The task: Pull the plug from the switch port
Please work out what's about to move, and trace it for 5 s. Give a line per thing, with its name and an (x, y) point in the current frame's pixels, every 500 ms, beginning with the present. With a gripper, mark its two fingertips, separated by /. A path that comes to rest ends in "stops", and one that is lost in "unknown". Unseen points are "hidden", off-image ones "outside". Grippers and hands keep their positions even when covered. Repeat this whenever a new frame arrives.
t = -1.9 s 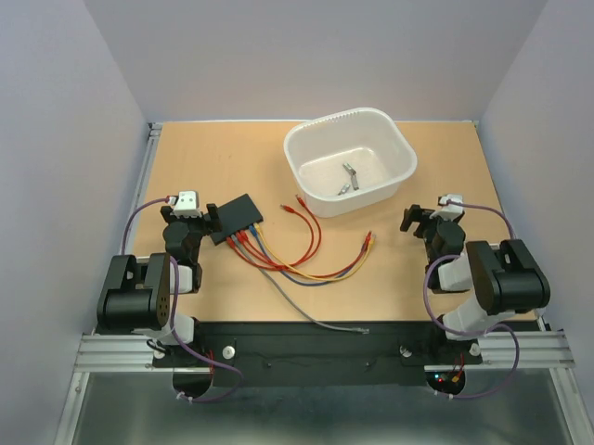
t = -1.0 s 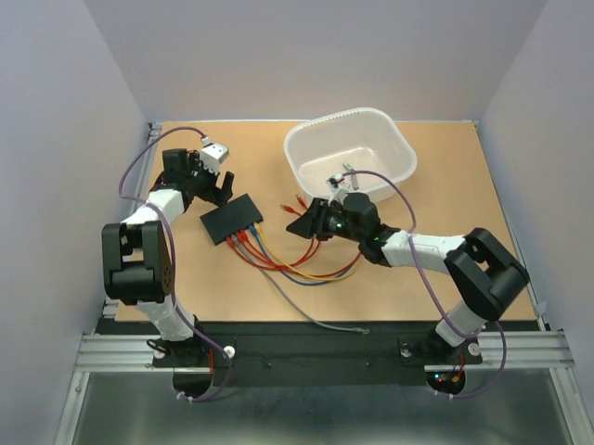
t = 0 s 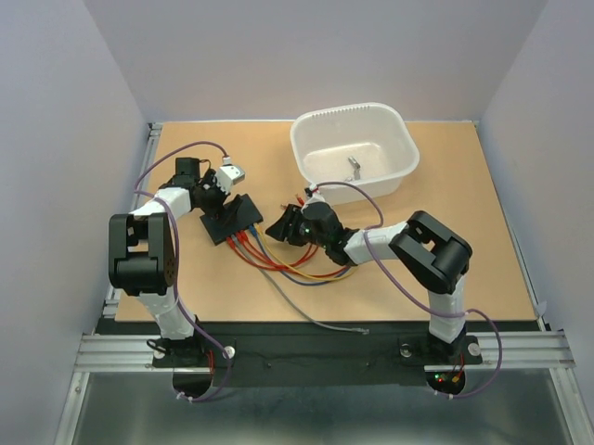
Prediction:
robot's right gripper: (266, 229)/(276, 232) (260, 223)/(267, 227) (256, 227)/(260, 230) (256, 224)/(259, 227) (256, 223)/(259, 226) (256, 222)/(258, 225) (256, 216)/(259, 221) (262, 217)/(265, 223) (259, 219)/(262, 223) stops

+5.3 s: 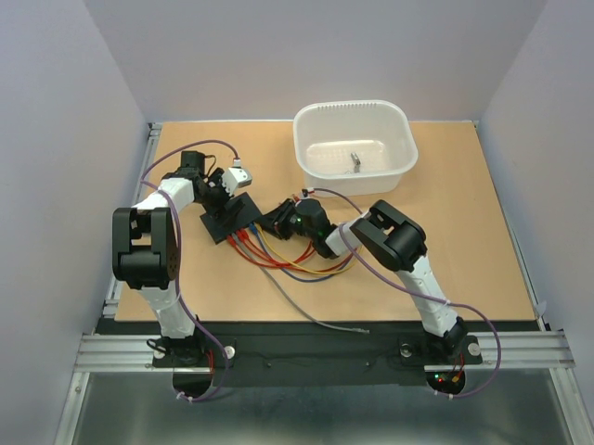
yellow network cable: (313, 254) (313, 254) (313, 254) (314, 255) (317, 258) (329, 252) (327, 222) (349, 113) (352, 119) (352, 143) (352, 162)
robot's left gripper: (222, 201)/(236, 222) (223, 200)/(236, 221) (223, 199)/(236, 220) (238, 208)/(250, 231) (232, 199)/(246, 221) (234, 207)/(247, 229) (233, 200)/(246, 224) (231, 190)/(246, 214) (227, 190)/(242, 212) (223, 189)/(239, 211) (203, 189)/(223, 206)
robot's right gripper: (254, 221)/(256, 224) (254, 221)/(256, 224) (255, 222)/(255, 222) (256, 224)/(256, 224) (261, 237)/(261, 237) (278, 235)/(278, 235) (284, 187)/(284, 187) (322, 34)/(322, 34) (324, 58)/(324, 58) (316, 126)/(332, 126) (271, 145)/(287, 142)

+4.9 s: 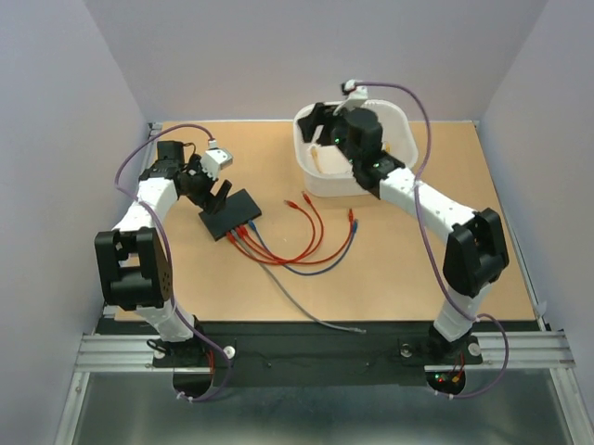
robot's left gripper: (206, 188)/(225, 206) (204, 198)/(224, 213) (205, 198)/(225, 213) (205, 198)/(225, 213) (208, 196)/(227, 212) (208, 196)/(228, 212) (208, 196)/(228, 211) (211, 196)/(230, 211) (218, 199)/(234, 212) stops
robot's right gripper: (298, 121)/(318, 120) (259, 226)/(270, 227) (249, 220)/(255, 223) (260, 228)/(264, 231) (256, 220)/(262, 226) (250, 220)/(254, 224) (250, 221)/(252, 223) (250, 220)/(252, 222) (253, 219)/(255, 222) (250, 226)/(253, 229) (247, 223)/(249, 226)

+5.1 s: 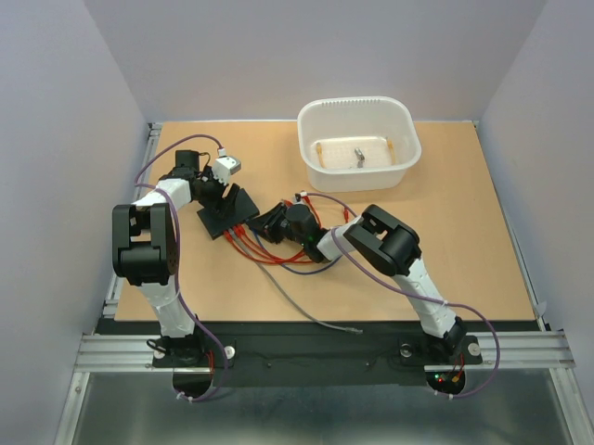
blue network cable: (303, 253) (302, 252) (302, 251) (301, 251) (308, 252) (315, 247) (315, 231) (304, 212) (291, 197) (278, 182) (279, 159)
robot's left gripper: (219, 199)/(235, 211) (220, 198)/(235, 210) (220, 197)/(235, 209) (226, 201)/(241, 219) (226, 201)/(240, 220) (230, 203)/(243, 222) stops
robot's right gripper: (247, 223)/(249, 226) (246, 221)/(248, 225) (248, 221)/(248, 221) (248, 223)/(248, 223) (260, 226)/(260, 226) (270, 224)/(270, 224) (268, 190)/(268, 190) (263, 164)/(264, 164) (252, 128)/(252, 128) (254, 109)/(254, 109) (254, 83)/(254, 83)

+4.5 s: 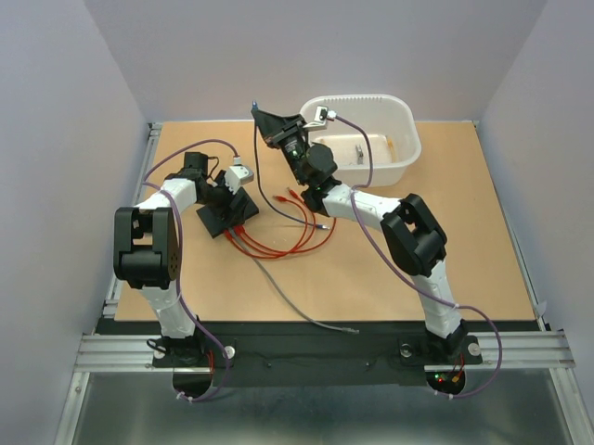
blue network cable: (278, 182) (279, 159) (288, 131) (338, 82) (364, 106) (365, 142) (359, 153) stops
robot's left gripper: (230, 205)/(244, 222) (230, 205)/(244, 222) (229, 205)/(244, 222) (229, 205)/(243, 222) (228, 204)/(243, 221) (227, 197)/(242, 215) (212, 195)/(230, 211) (197, 196)/(217, 209) (195, 205)/(215, 215) (197, 205)/(217, 215) (200, 204)/(219, 215)
robot's right gripper: (254, 109)/(254, 109) (254, 83)/(254, 83) (260, 41)/(260, 41) outside (333, 38)/(333, 37) (323, 115)/(332, 112) (309, 81)/(335, 79) (253, 216)/(266, 217) (250, 226)/(255, 230) (239, 225)/(243, 229) (238, 221)/(241, 225)

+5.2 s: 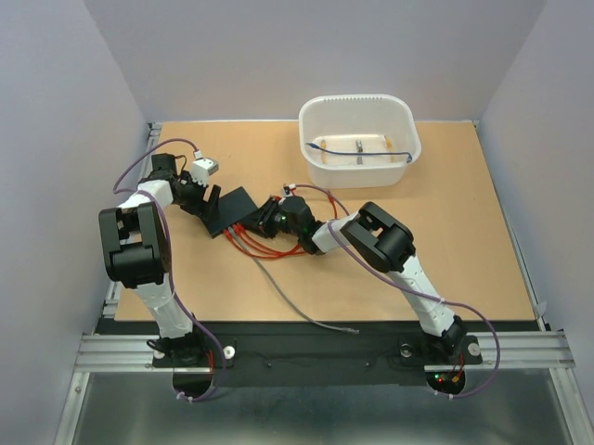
red network cable: (291, 234) (291, 234) (291, 234) (291, 234) (291, 234) (291, 234) (291, 233) (291, 232) (295, 232) (298, 232) (306, 231)
robot's left gripper: (200, 204)/(219, 215) (204, 205)/(221, 215) (207, 204)/(223, 213) (208, 204)/(223, 213) (209, 204)/(225, 213) (210, 203)/(225, 212) (211, 202)/(226, 211) (211, 200)/(226, 210) (225, 208)/(241, 226) stops
robot's right gripper: (239, 221)/(241, 224) (242, 220)/(243, 221) (241, 219)/(243, 222) (239, 223)/(242, 227) (239, 224)/(242, 227) (238, 224)/(241, 227) (237, 222)/(238, 224) (239, 222)/(239, 222) (241, 221)/(241, 221) (250, 226)/(250, 226) (259, 224)/(259, 224)

